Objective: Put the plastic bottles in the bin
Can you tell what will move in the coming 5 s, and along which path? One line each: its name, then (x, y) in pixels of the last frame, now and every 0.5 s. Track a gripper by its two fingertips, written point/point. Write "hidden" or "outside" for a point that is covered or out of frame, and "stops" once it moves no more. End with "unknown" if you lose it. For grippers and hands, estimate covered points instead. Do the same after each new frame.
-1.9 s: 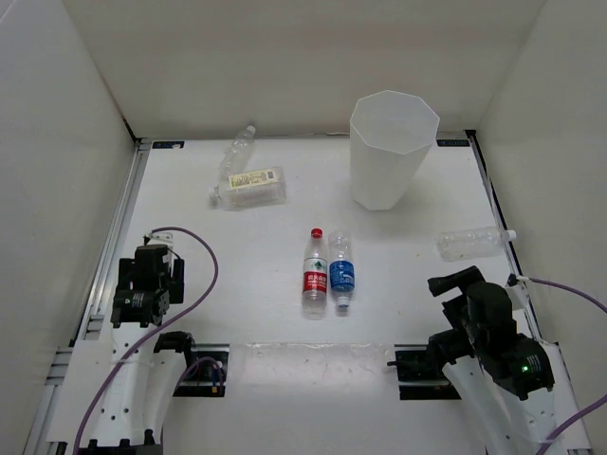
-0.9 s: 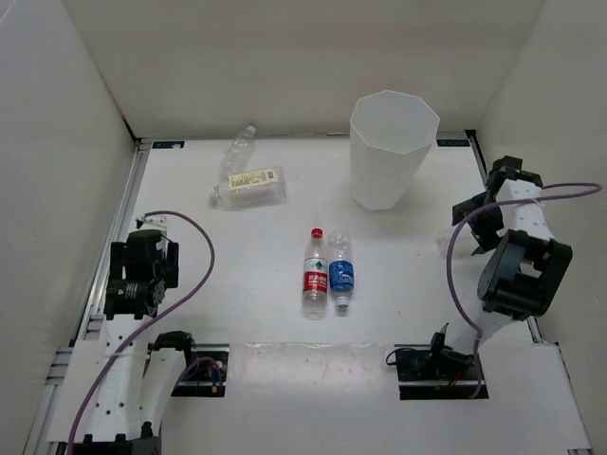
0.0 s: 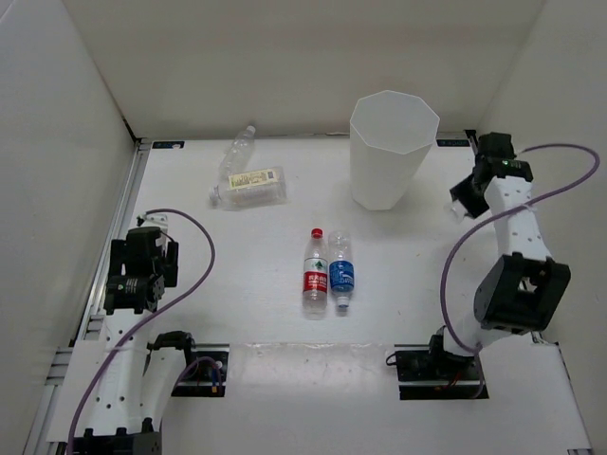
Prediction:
clear unlabeled plastic bottle: (488, 201) (469, 69) (409, 72) hidden hidden hidden hidden hidden hidden hidden hidden
blue-label plastic bottle: (341, 269) (341, 269) (341, 269) (341, 269) (341, 269) (341, 269) (341, 268) (344, 255) (398, 93) hidden hidden
red-label plastic bottle: (315, 272) (315, 272) (315, 272) (315, 272) (315, 272) (313, 272) (300, 269) (283, 263) (263, 254) (245, 242) (229, 232)
robot's left gripper: (121, 273)/(159, 273) (121, 267)/(159, 268) (120, 261)/(158, 262) (121, 260)/(160, 262) (122, 260)/(161, 261) (125, 260)/(163, 261) (125, 260)/(163, 261) (127, 260)/(165, 264) (137, 255)/(173, 264) (175, 226)/(202, 243) (211, 232)/(233, 246)
robot's right gripper: (457, 202)/(468, 213) (456, 60)/(474, 74) (382, 103)/(403, 109) (368, 103)/(404, 107) (358, 128)/(399, 128) (344, 251)/(376, 248) (327, 268)/(352, 266) (332, 252)/(350, 250) (393, 71)/(417, 75) (377, 107)/(411, 109) (388, 88)/(425, 92)

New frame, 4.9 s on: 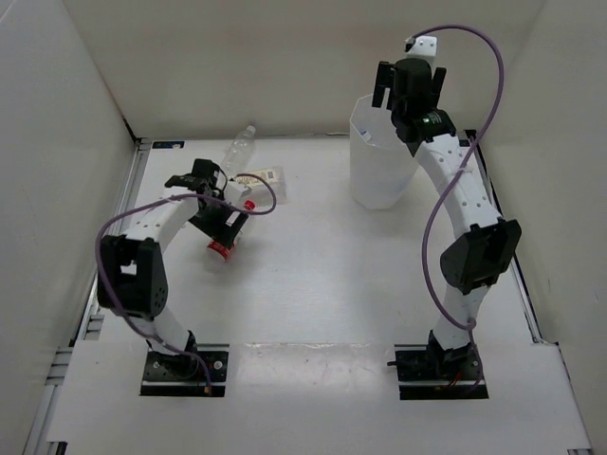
red-label plastic bottle: (230, 234) (226, 223) (247, 165) (311, 104) (372, 71) (376, 105) (379, 137) (383, 155) stops
robot's left gripper: (207, 231)/(230, 247) (222, 237)/(228, 241) (239, 162)/(255, 174) (330, 40)/(351, 56) (372, 64)/(392, 77) (379, 86)/(406, 109) (367, 72)/(397, 95) (274, 25)/(315, 44) (246, 137)/(256, 165) (259, 171)/(259, 197) (259, 171)/(261, 188)
robot's right gripper: (386, 91)/(423, 95) (390, 83)/(428, 88) (418, 97)/(458, 107) (446, 133)/(483, 148) (446, 175)/(483, 190) (447, 177)/(484, 192) (446, 176)/(483, 192) (437, 177)/(474, 191) (422, 184)/(459, 192) (406, 193)/(442, 197) (401, 198)/(437, 201)

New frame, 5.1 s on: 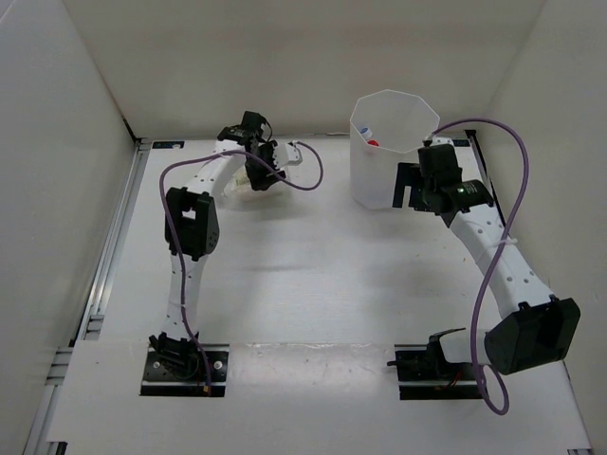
square yellow-label plastic bottle: (255, 183) (312, 114) (369, 45) (388, 70) (390, 95) (392, 120) (393, 128) stops
clear white-capped plastic bottle: hidden hidden (235, 155) (235, 155) (235, 155) (235, 155) (235, 155) (235, 155) (233, 153) (265, 109) (361, 61)
robot's left gripper: (261, 170)/(266, 189) (257, 120)/(275, 134) (349, 5)/(380, 25) (379, 80)/(405, 102) (351, 53)/(384, 77) (208, 62)/(245, 75) (218, 127)/(241, 144) (221, 149)/(241, 165) (224, 161)/(228, 164) (239, 83)/(255, 90) (355, 56)/(370, 67)
robot's right gripper: (400, 199)/(436, 202) (408, 205)/(444, 212) (423, 213)/(459, 227) (446, 220)/(483, 238) (440, 223)/(477, 239) (429, 220)/(464, 236) (423, 221)/(458, 235) (417, 228)/(452, 239) (414, 227)/(449, 236) (422, 225)/(458, 238) (431, 234)/(466, 249)

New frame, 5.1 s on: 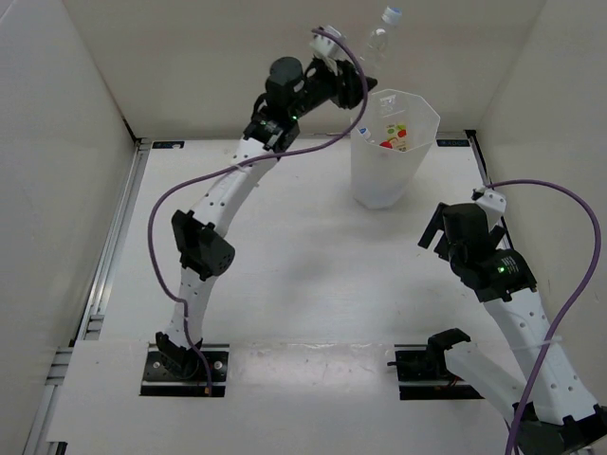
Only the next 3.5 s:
clear white-capped plastic bottle: (373, 55) (391, 86) (396, 102) (405, 133) stops
robot's left gripper: (363, 69)/(377, 80) (381, 100)/(394, 110) (382, 111)/(401, 127) (374, 112)/(396, 134) (315, 78)/(346, 102) (137, 221)/(171, 230) (127, 276)/(163, 279) (117, 283)/(154, 278)
robot's right gripper: (431, 234)/(467, 249) (434, 236)/(470, 251) (435, 238)/(472, 253) (435, 238)/(472, 253) (418, 238)/(455, 249) (414, 247)/(450, 260) (415, 266)/(450, 279) (412, 265)/(447, 279)

